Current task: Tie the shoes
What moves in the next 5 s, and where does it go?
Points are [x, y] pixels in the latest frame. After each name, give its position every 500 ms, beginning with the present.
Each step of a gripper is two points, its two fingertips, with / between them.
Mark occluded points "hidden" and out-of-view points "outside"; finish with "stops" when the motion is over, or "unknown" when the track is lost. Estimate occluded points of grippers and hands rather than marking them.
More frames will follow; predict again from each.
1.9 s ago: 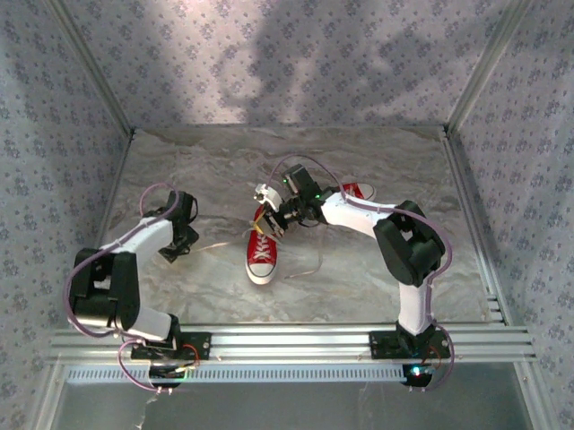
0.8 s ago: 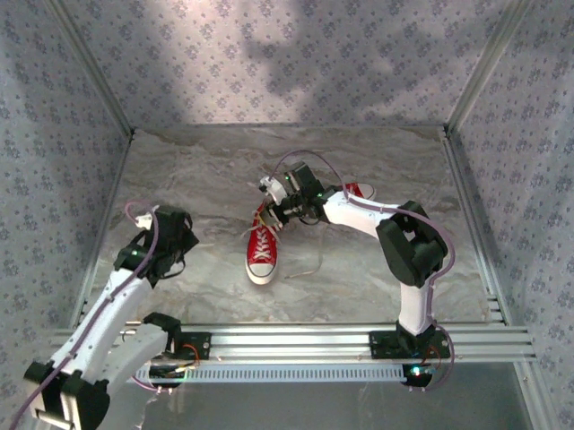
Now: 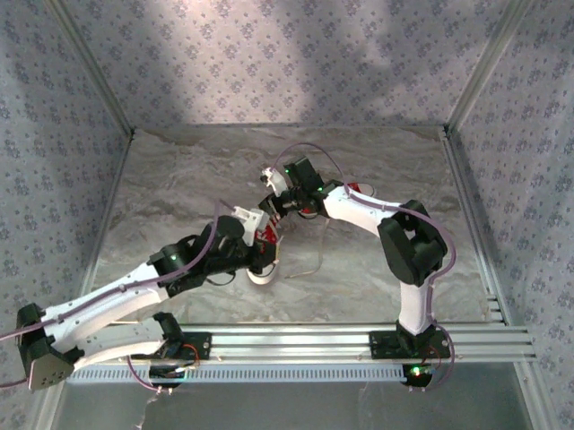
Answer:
robot's left gripper: [276, 248]/[277, 248] [285, 237]/[299, 243] [233, 229]/[246, 229] [248, 220]/[258, 221] [256, 213]/[266, 215] [265, 213]/[267, 213] stops
robot's right gripper: [259, 209]/[259, 209] [259, 211]/[259, 211] [263, 213]/[263, 213] [270, 212]/[270, 212] [271, 214]/[271, 214] [271, 214]/[272, 214] [278, 226]/[289, 217] [286, 271]/[295, 261] [293, 261]/[293, 261] [299, 214]/[299, 214] [279, 189]/[279, 188]

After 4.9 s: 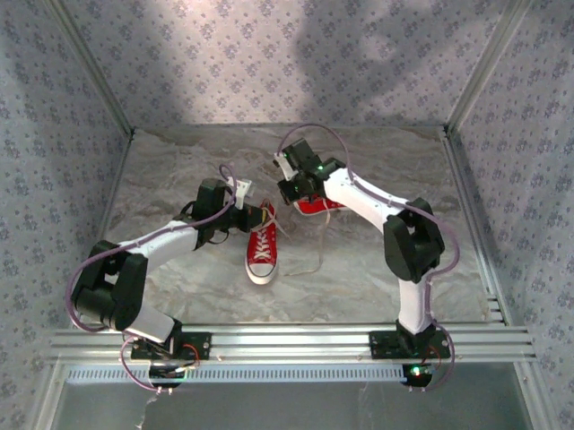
robot's right gripper: [287, 190]/[287, 190] [250, 189]/[256, 184] [272, 196]/[281, 190] [277, 190]/[289, 188] [274, 194]/[288, 202] [271, 196]/[282, 205] [269, 199]/[277, 205] [272, 205]/[280, 211] [270, 207]/[276, 212] [273, 202]/[274, 202] [251, 179]/[251, 179]

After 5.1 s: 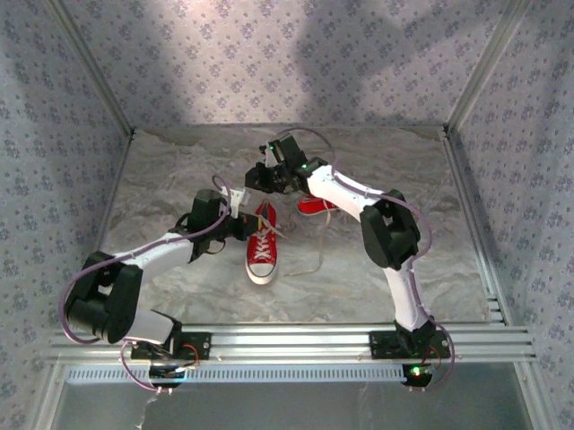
robot's left gripper: [260, 221]/[261, 221] [259, 221]/[260, 221] [258, 216]/[259, 216] [259, 216]/[259, 216] [256, 214]/[259, 214] [233, 201]/[244, 197] [236, 206]/[248, 201] [241, 207]/[248, 204] [233, 212]/[234, 212] [214, 219]/[214, 218] [203, 234]/[204, 234]
robot's right gripper: [246, 183]/[249, 184] [277, 192]/[289, 193] [265, 216]/[273, 209] [259, 219]/[263, 214] [261, 214]/[262, 214] [265, 212]/[265, 211] [262, 214]/[263, 214] [262, 214]/[262, 214] [262, 214]/[263, 214] [264, 205]/[265, 205] [267, 203]/[267, 203]

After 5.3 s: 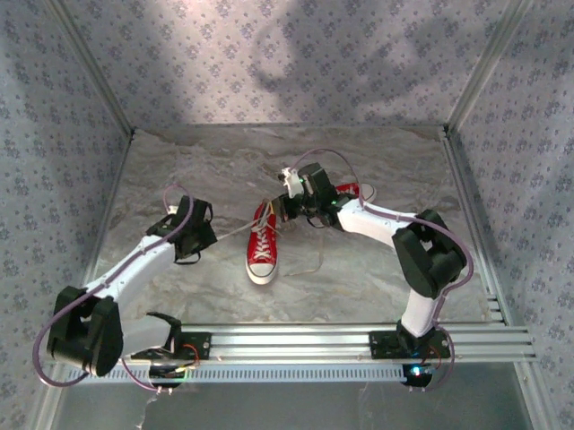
white shoelace: [257, 233] [255, 235] [259, 235] [263, 234] [267, 234] stops
robot's left gripper: [203, 239]/[203, 238] [197, 245]/[197, 245] [224, 242]/[225, 242] [268, 240]/[268, 240] [288, 229]/[288, 229] [282, 222]/[292, 227] [240, 212]/[250, 213] [246, 220]/[253, 219] [247, 229]/[253, 224] [251, 227]/[256, 221] [254, 227]/[259, 220]

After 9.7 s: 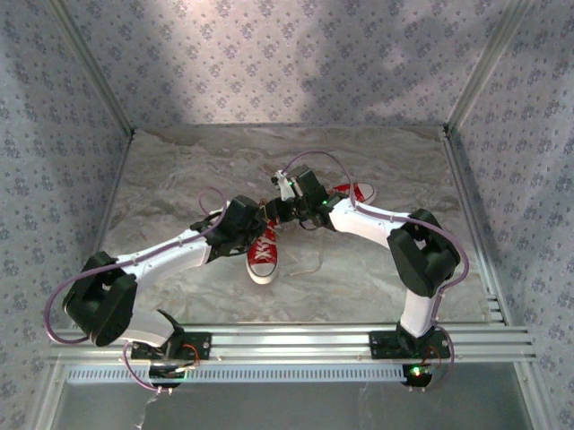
robot's left gripper: [255, 234]/[261, 225] [254, 236]/[260, 228] [253, 236]/[259, 228] [252, 233]/[258, 225] [255, 235]/[261, 228] [256, 232]/[260, 226] [256, 229]/[257, 228] [253, 227]/[254, 227] [250, 231]/[251, 231] [248, 239]/[248, 239] [243, 238]/[243, 238]

